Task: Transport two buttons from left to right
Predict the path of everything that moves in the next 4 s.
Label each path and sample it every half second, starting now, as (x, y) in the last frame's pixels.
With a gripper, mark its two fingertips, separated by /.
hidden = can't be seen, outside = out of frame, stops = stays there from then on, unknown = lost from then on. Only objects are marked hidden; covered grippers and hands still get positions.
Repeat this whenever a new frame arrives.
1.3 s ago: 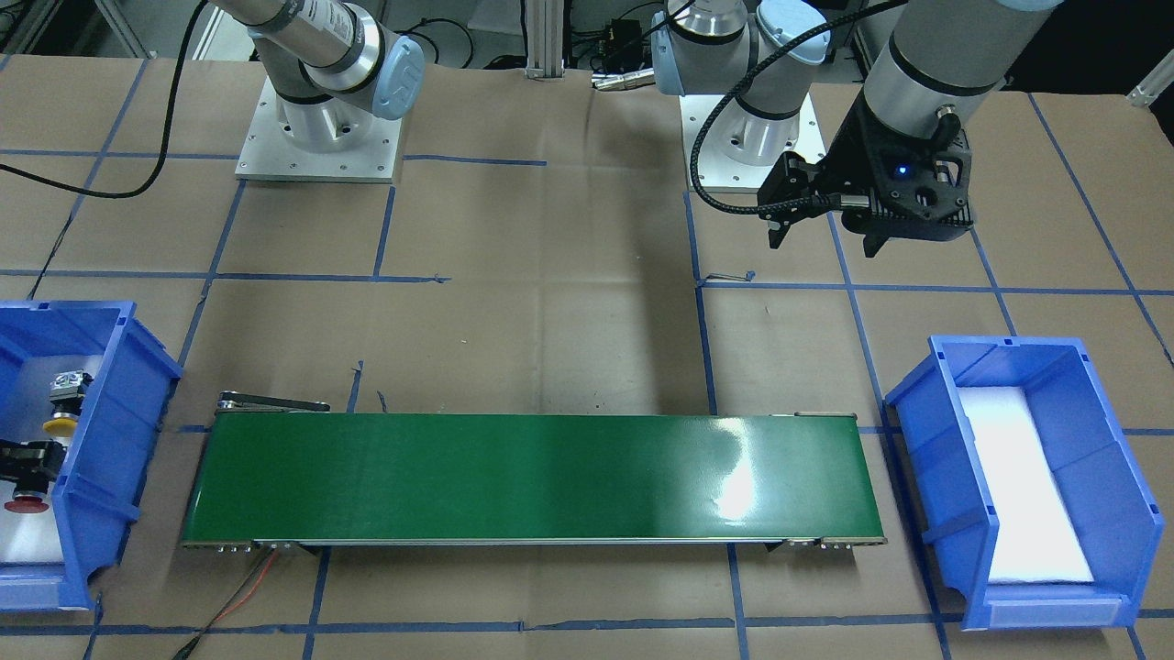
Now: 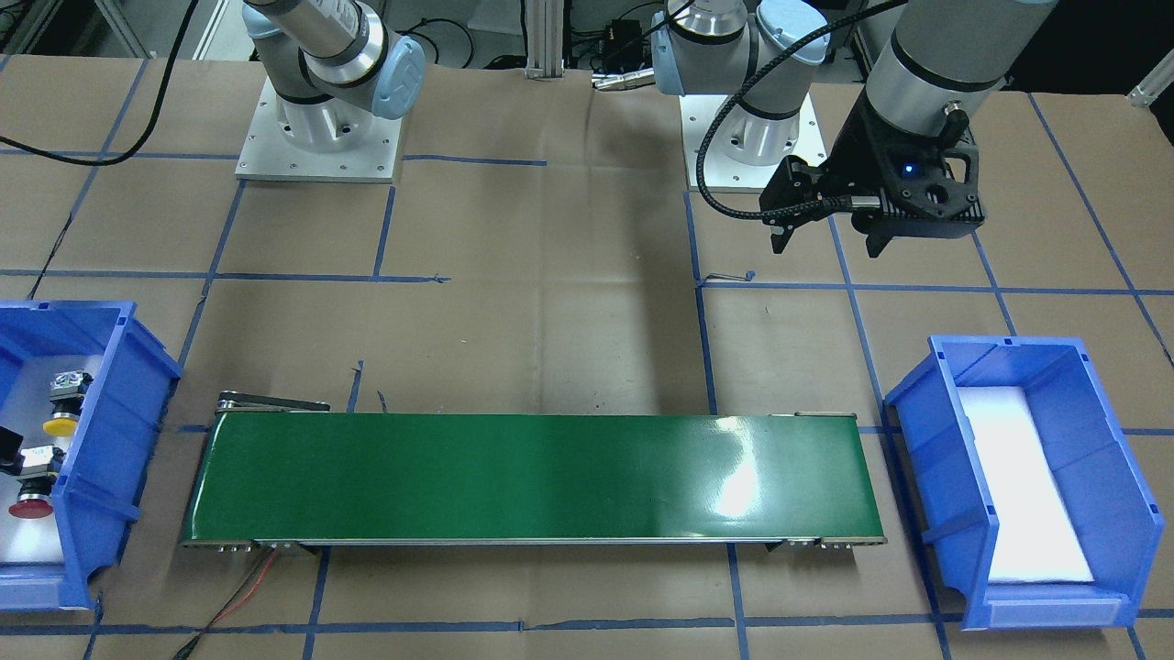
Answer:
robot's right gripper: (5, 462)/outside (51, 411)/outside (268, 292)/(164, 288) (320, 230)/(226, 223) (330, 215)/(239, 208) stops

